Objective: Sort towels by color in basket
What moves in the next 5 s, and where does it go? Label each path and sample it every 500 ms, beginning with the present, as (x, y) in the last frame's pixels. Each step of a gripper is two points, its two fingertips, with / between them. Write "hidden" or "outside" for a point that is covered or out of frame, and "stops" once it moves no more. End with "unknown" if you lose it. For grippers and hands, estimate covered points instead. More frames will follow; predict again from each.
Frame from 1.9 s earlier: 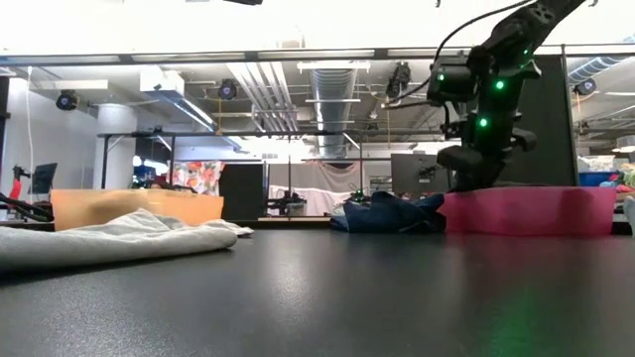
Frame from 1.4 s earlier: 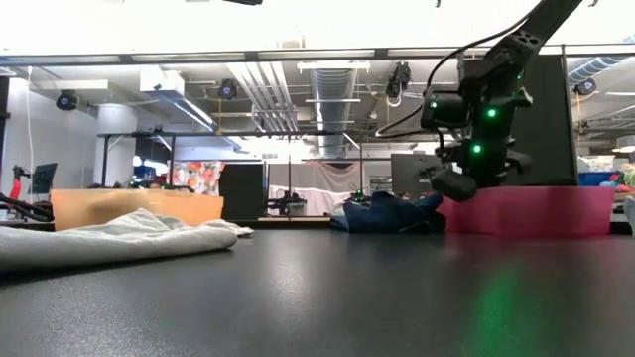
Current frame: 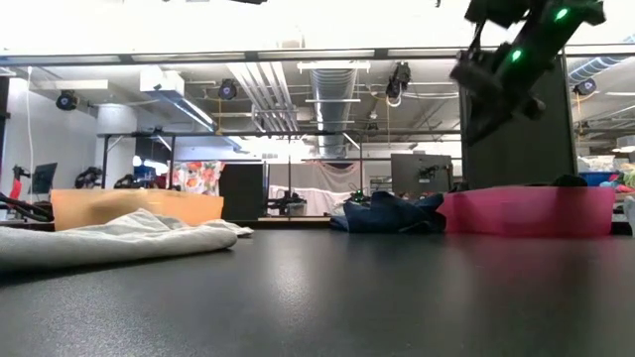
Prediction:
light gray towel: (114, 240) (114, 240) (114, 240) (114, 240) (114, 240) (114, 240) (114, 240) (114, 240) (114, 240) (114, 240) (122, 221)
left gripper: (265, 1)/(262, 0) outside outside (205, 138)/(218, 129) (217, 128)/(230, 120) (232, 115)/(244, 108) (213, 120)/(226, 115) (167, 158)/(188, 152) (153, 227)/(181, 249) (155, 250)/(167, 256) (156, 212)/(164, 214)
right gripper: (466, 143)/(470, 145) (453, 126)/(458, 131) (450, 123)/(455, 128) (450, 123)/(455, 128) (489, 117)/(509, 129) (537, 110)/(575, 131) (579, 102)/(632, 133) (569, 98)/(610, 137) (562, 94)/(602, 137) (557, 92)/(590, 135) (552, 89)/(579, 133)

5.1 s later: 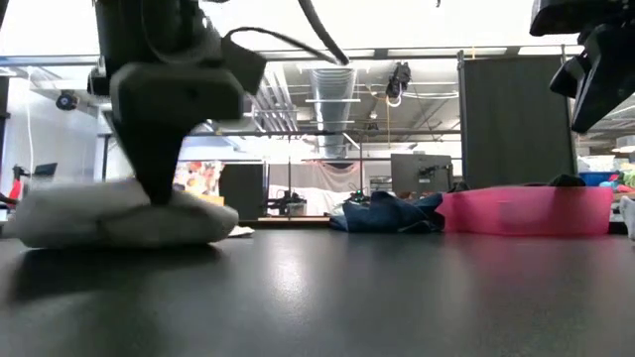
light gray towel: (124, 216) (176, 146) (217, 114) (240, 118) (255, 123) (263, 128) (274, 128) (299, 108) (317, 95) (313, 93) (315, 73)
left gripper: (156, 202)/(164, 204) (195, 82)/(202, 82) outside (278, 12)/(283, 10) (276, 13)/(282, 10) (274, 14)/(279, 10) (272, 15)/(278, 10) outside (268, 29)/(284, 18) (294, 55)/(312, 45) (305, 52)/(313, 47)
right gripper: (551, 88)/(576, 133) (484, 79)/(496, 98) (413, 59)/(418, 64) (365, 36)/(368, 25) (334, 32)/(335, 12) (311, 36)/(312, 23) (299, 31)/(301, 24) (319, 4)/(322, 0) outside outside outside

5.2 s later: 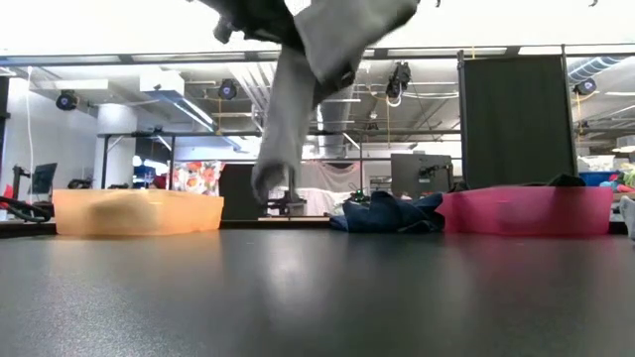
light gray towel: (316, 64) (292, 57) (268, 49) (261, 60) (286, 85) (302, 83) (318, 86) (331, 87) stops
left gripper: (310, 52)/(314, 48) outside outside outside outside outside (277, 15)/(285, 0) (277, 34)/(285, 14) (286, 50)/(293, 23) (300, 43)/(306, 20) (316, 28)/(321, 13)
right gripper: outside outside outside (337, 13)/(341, 3) (326, 0)/(329, 0) (334, 1)/(337, 0) (337, 0)/(340, 0) (341, 1)/(344, 0) (343, 4)/(346, 0) (346, 10)/(349, 7) (351, 19)/(355, 19)

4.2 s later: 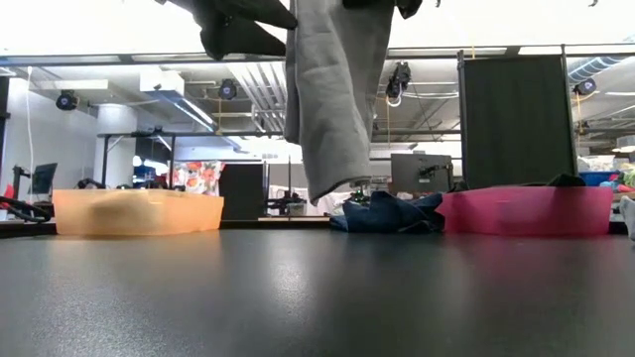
light gray towel: (334, 87) (333, 86) (332, 85) (322, 82) (272, 72) (223, 61) (175, 121) (171, 167) (177, 192) (175, 198) (175, 201)
left gripper: (291, 53)/(298, 24) (307, 37)/(312, 17) (323, 22)/(327, 10) (325, 12)/(328, 7) (273, 20)/(277, 16) (220, 28)/(226, 26) (169, 101)/(174, 101) (169, 151)/(174, 151) (196, 186)/(202, 185) (195, 190)/(200, 189) (190, 188)/(197, 189)
right gripper: (343, 5)/(346, 0) (348, 14)/(352, 12) (353, 23)/(357, 23) (359, 35)/(363, 39) (366, 58)/(374, 68) (374, 82)/(384, 97) (372, 90)/(383, 104) (372, 90)/(383, 104) (378, 100)/(388, 113) stops

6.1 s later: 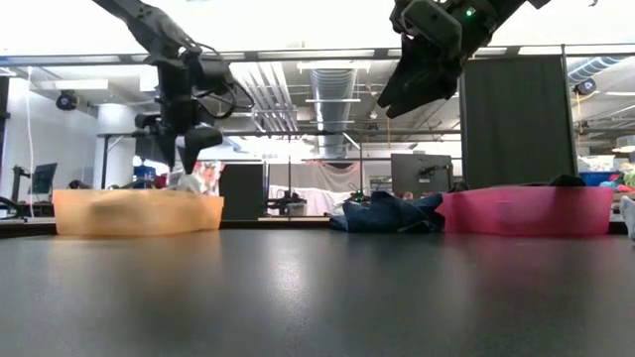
navy blue towel: (389, 214) (389, 214) (389, 214) (389, 214) (389, 214) (389, 214) (389, 214) (389, 214) (389, 214) (389, 212) (387, 198)
left gripper: (171, 171)/(189, 175) (170, 187)/(183, 189) (169, 204)/(177, 204) (169, 199)/(175, 199) (170, 179)/(176, 179) (171, 160)/(177, 160) (203, 92)/(208, 89) (197, 64)/(202, 59) (198, 69)/(203, 64) (200, 67)/(205, 62) (206, 71)/(211, 66)
right gripper: (377, 104)/(388, 117) (378, 105)/(389, 118) (379, 106)/(390, 119) (381, 105)/(392, 119) (385, 104)/(395, 118) (389, 102)/(399, 117) (385, 114)/(398, 123) (386, 161)/(392, 164) (383, 199)/(390, 202) (382, 198)/(387, 200) (379, 145)/(383, 147)

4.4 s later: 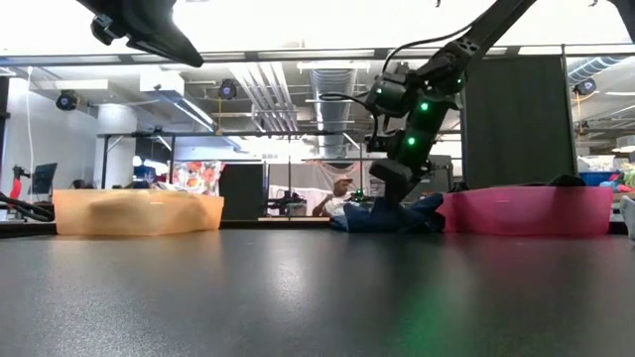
navy blue towel: (389, 215) (387, 201) (383, 168) (375, 139) (367, 115) (364, 118) (348, 111) (332, 105) (317, 100) (306, 91) (306, 90)
left gripper: (198, 66)/(203, 61) (205, 71)/(210, 66) (218, 61)/(222, 56) (247, 49)/(254, 41) (274, 61)/(289, 47) (308, 73)/(327, 52) (313, 49)/(327, 35) (319, 26)/(327, 18) (317, 5)/(320, 3) outside outside
right gripper: (383, 209)/(388, 211) (380, 156)/(384, 158) (373, 77)/(377, 79) (373, 18)/(377, 21) outside outside outside outside (381, 34)/(385, 37) (397, 19)/(402, 14) outside

